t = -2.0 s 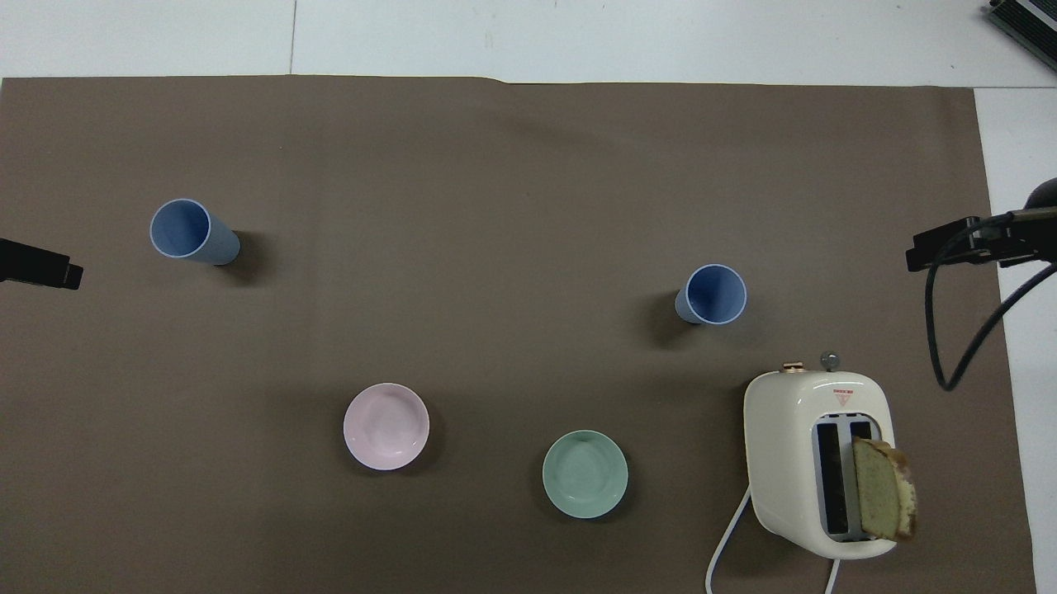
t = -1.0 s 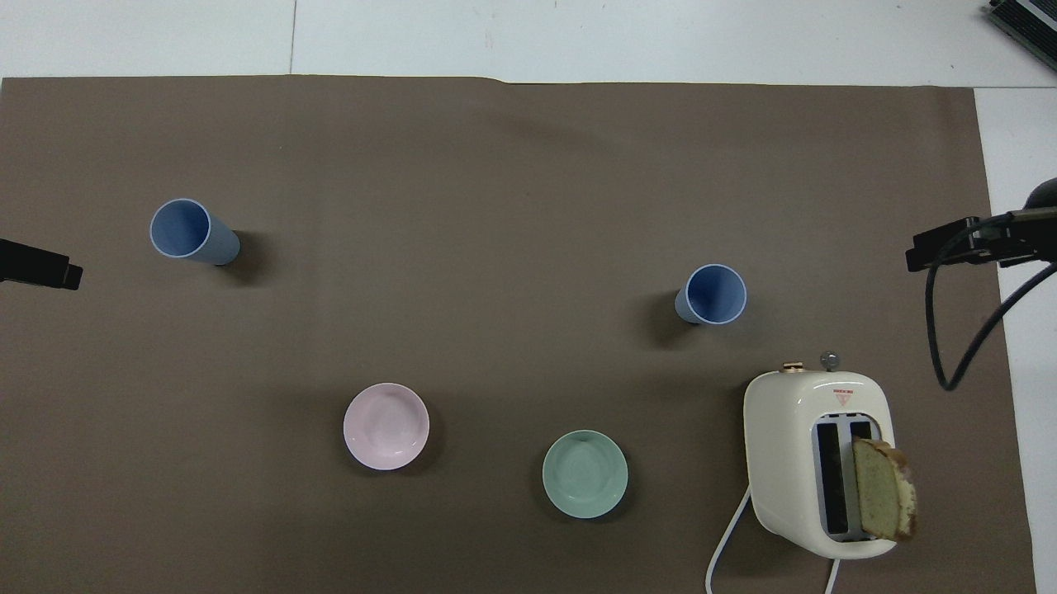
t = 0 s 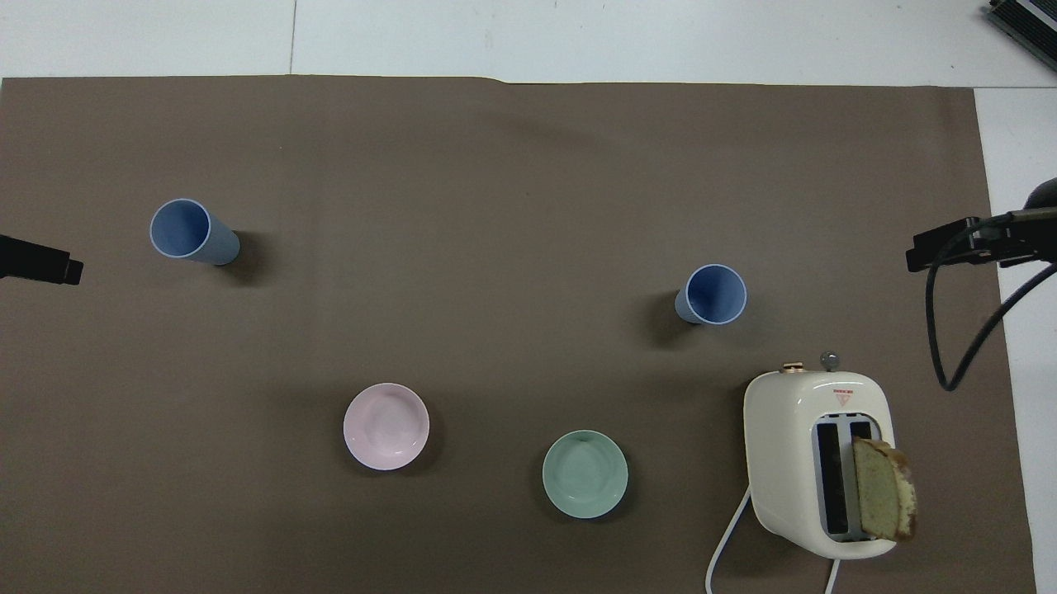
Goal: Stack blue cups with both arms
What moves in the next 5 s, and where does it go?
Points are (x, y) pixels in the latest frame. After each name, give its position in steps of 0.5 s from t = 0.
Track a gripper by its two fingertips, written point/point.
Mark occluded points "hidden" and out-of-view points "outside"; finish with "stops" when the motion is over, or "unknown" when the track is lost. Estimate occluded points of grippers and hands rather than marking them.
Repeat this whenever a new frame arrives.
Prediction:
blue cup: (193, 233) (193, 233) (193, 233) (193, 233) (193, 233) (195, 232) (210, 224) (350, 234) (418, 253) (441, 259) (441, 259)
left gripper: (81, 272)/(69, 271) (98, 256)/(87, 251) (138, 245)/(128, 240) (160, 234)/(149, 229) (175, 227)/(160, 224) (173, 224)/(162, 222) (186, 217)/(176, 216) (341, 226)/(327, 226) (415, 248)/(400, 248) (442, 255)/(424, 254) (432, 246)/(415, 246)

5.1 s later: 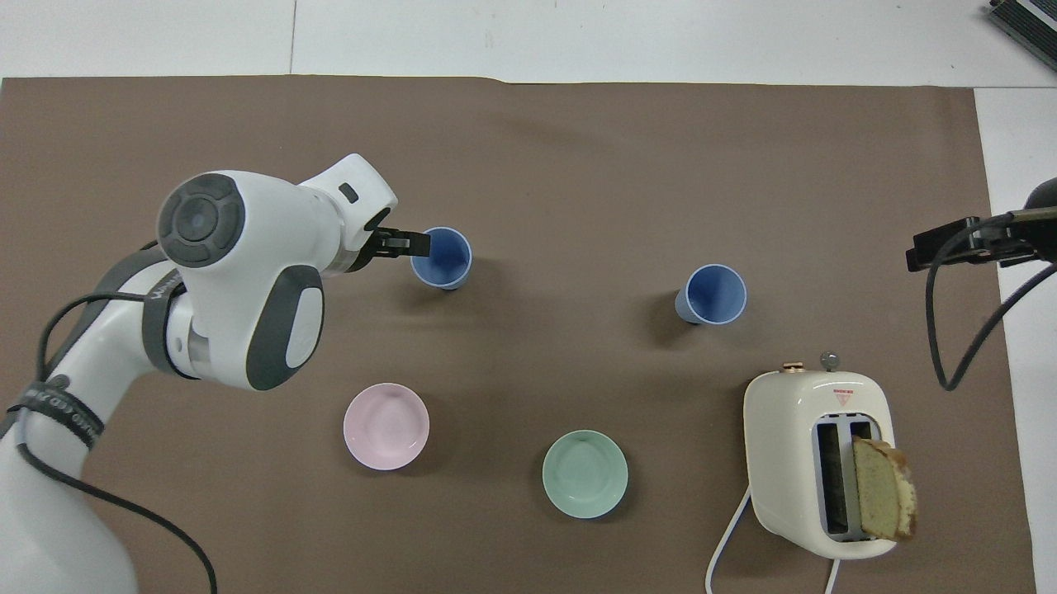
blue cup: (712, 295) (712, 295) (712, 295) (712, 295) (712, 295) (716, 294) (719, 260) (589, 218) (485, 251) (440, 261) (432, 263)
left gripper: (429, 244)/(413, 244) (272, 230)/(263, 227) (135, 219)/(124, 216) (75, 234)/(62, 229) (79, 238)/(65, 233) stops
right gripper: (907, 261)/(917, 251) (889, 261)/(899, 251) (813, 264)/(824, 256) (718, 273)/(736, 269) (716, 288)/(734, 284) (719, 288)/(735, 284) (721, 253)/(734, 250) (584, 207)/(599, 207) (468, 243)/(483, 243) (423, 257)/(438, 257) (415, 259)/(430, 259)

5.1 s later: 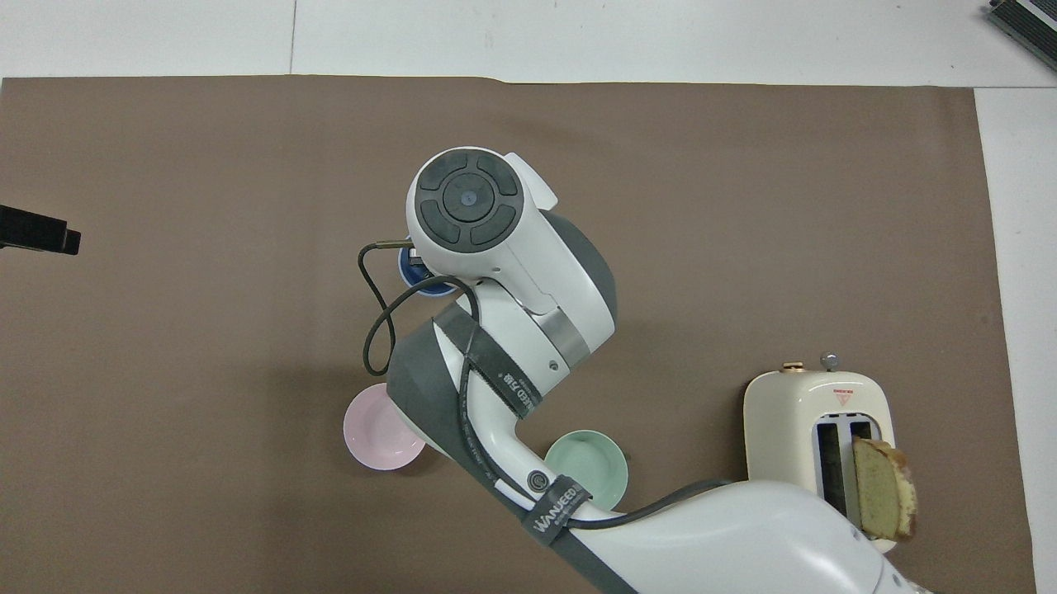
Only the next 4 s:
blue cup: (433, 262) (438, 257) (438, 250) (437, 241) (434, 247) (439, 253) stops
right gripper: (416, 259)/(431, 259) (420, 254)/(434, 254) (419, 247)/(434, 247) (417, 234)/(432, 234) (412, 241)/(430, 241) (423, 234)/(449, 234) (485, 205)/(508, 205) (615, 194)/(635, 190) (815, 202)/(828, 192)

